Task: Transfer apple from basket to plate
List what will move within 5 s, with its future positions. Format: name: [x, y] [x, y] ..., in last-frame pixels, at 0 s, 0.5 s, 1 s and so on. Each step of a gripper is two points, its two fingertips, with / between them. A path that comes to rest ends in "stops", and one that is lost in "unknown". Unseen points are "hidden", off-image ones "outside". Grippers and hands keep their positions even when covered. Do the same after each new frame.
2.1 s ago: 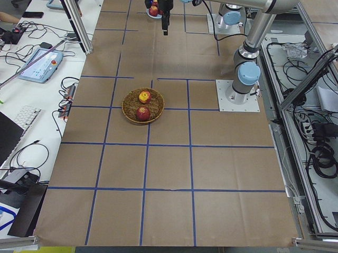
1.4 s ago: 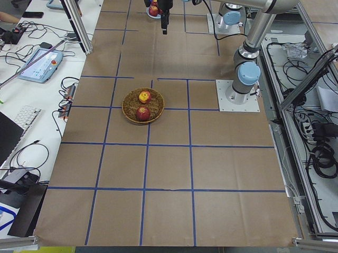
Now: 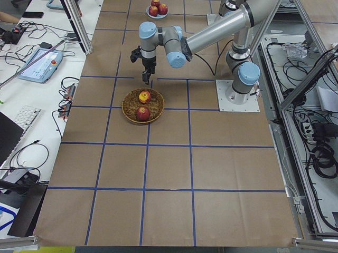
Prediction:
yellow-red apple: [145, 97] [145, 97] [145, 97] [144, 97] [143, 97] [141, 89] [143, 73] [148, 55] [152, 49] [155, 49] [156, 49]
right gripper: [147, 84]/[146, 78] [143, 93]/[146, 87] [140, 100]/[147, 94] [138, 101]/[147, 95] [137, 100]/[146, 95] [136, 91]/[144, 87] [140, 76]/[146, 71] [146, 59]/[150, 54] [150, 53]/[154, 48] [153, 52]/[156, 47] [154, 52]/[157, 47]

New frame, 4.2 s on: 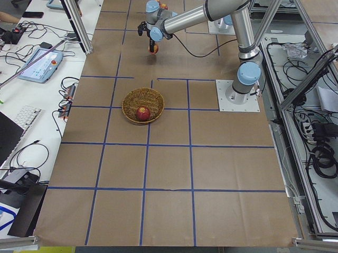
right gripper: [152, 52]/[155, 47] [153, 52]/[157, 48] [154, 52]/[157, 47] [153, 50]/[156, 45] [153, 49]/[155, 43] [160, 45]/[161, 39] [166, 41]/[166, 36] [168, 42]/[167, 36] stops
left gripper: outside outside outside outside outside outside outside outside [155, 41]/[155, 36] [155, 45]/[155, 40] [156, 49]/[156, 44]

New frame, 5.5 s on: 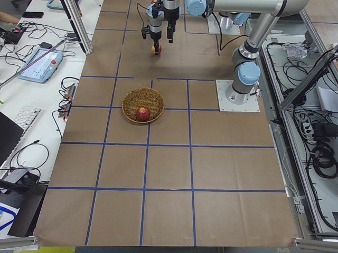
yellow-red apple: [156, 49] [155, 48] [153, 42] [149, 24] [148, 7] [151, 1] [155, 1] stops
left gripper: [157, 54]/[156, 48] [156, 53]/[155, 47] [153, 46]/[153, 41] [148, 28]/[149, 23] [148, 10]/[148, 7] [151, 3]/[151, 0] [155, 5]/[155, 0] [157, 6]/[157, 1] [157, 6]/[157, 1] [157, 5]/[157, 1] outside

